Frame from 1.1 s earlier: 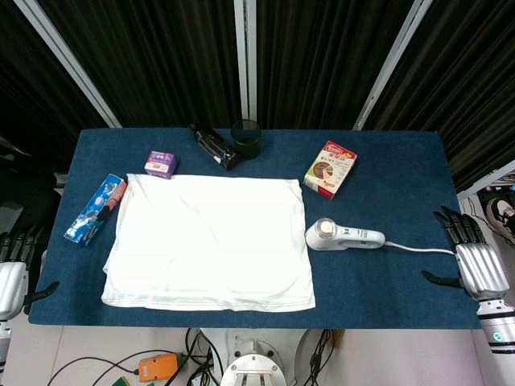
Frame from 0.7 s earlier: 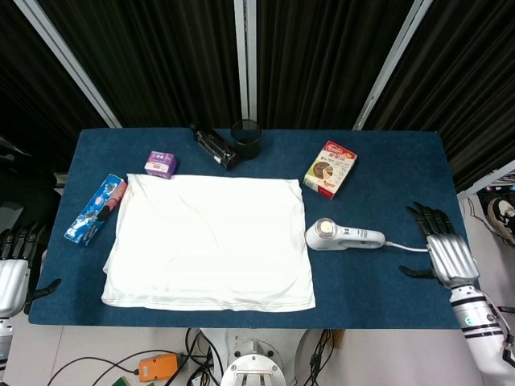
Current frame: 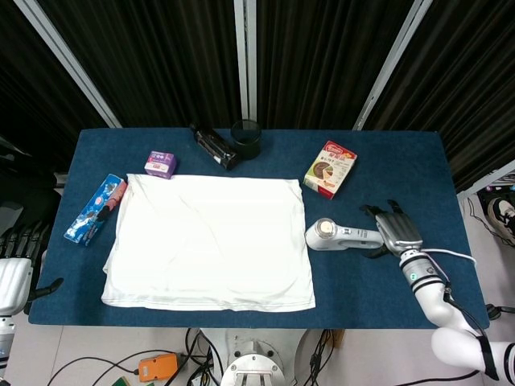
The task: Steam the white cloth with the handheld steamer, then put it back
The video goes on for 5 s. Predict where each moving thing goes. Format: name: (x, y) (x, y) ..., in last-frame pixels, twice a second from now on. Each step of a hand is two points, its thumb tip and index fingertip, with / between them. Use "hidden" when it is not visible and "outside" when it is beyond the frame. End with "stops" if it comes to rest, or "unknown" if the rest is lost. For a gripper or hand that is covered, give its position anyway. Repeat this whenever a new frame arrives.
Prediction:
white handheld steamer: (342, 236) (342, 236) (342, 236) (342, 237) (342, 240) (342, 242) (339, 238) (329, 226) (314, 221) (297, 229) (276, 240)
left robot hand: (63, 279)/(48, 225) (61, 280)/(47, 227) (61, 281)/(47, 228) (63, 281)/(49, 228) (64, 281)/(50, 228) (66, 280)/(51, 227) (77, 275)/(68, 222) (119, 264)/(123, 219) (163, 256)/(173, 226) (171, 251)/(181, 230) (173, 253)/(183, 233)
right robot hand: (364, 255)/(360, 208) (357, 255)/(353, 219) (353, 257)/(351, 224) (352, 260)/(350, 227) (350, 263)/(350, 230) (348, 263)/(348, 232) (343, 253)/(342, 227) (333, 238)/(334, 215) (321, 232)/(320, 208) (304, 239)/(301, 217) (283, 249)/(279, 227)

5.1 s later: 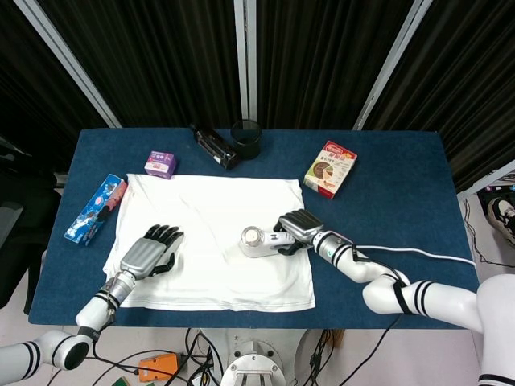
white handheld steamer: (272, 242) (269, 269) (279, 245) (281, 219) (287, 246) (298, 267) (287, 266) (274, 249) (294, 225) (333, 225) (357, 242)
left robot hand: (173, 253)/(183, 233) (171, 254)/(182, 233) (173, 253)/(183, 233) (174, 253)/(184, 232) (174, 252)/(185, 231) (174, 250)/(184, 229) (173, 249)/(183, 228) (174, 249)/(184, 227) (172, 247)/(182, 225) (153, 240)/(162, 215) (120, 232)/(125, 208)
right robot hand: (279, 251)/(274, 229) (277, 277)/(270, 256) (286, 256)/(282, 233) (286, 229)/(285, 208) (293, 256)/(290, 235) (305, 277)/(300, 255) (294, 275)/(289, 254) (281, 258)/(277, 237) (297, 235)/(297, 214) (334, 236)/(337, 214) (363, 254)/(359, 220)

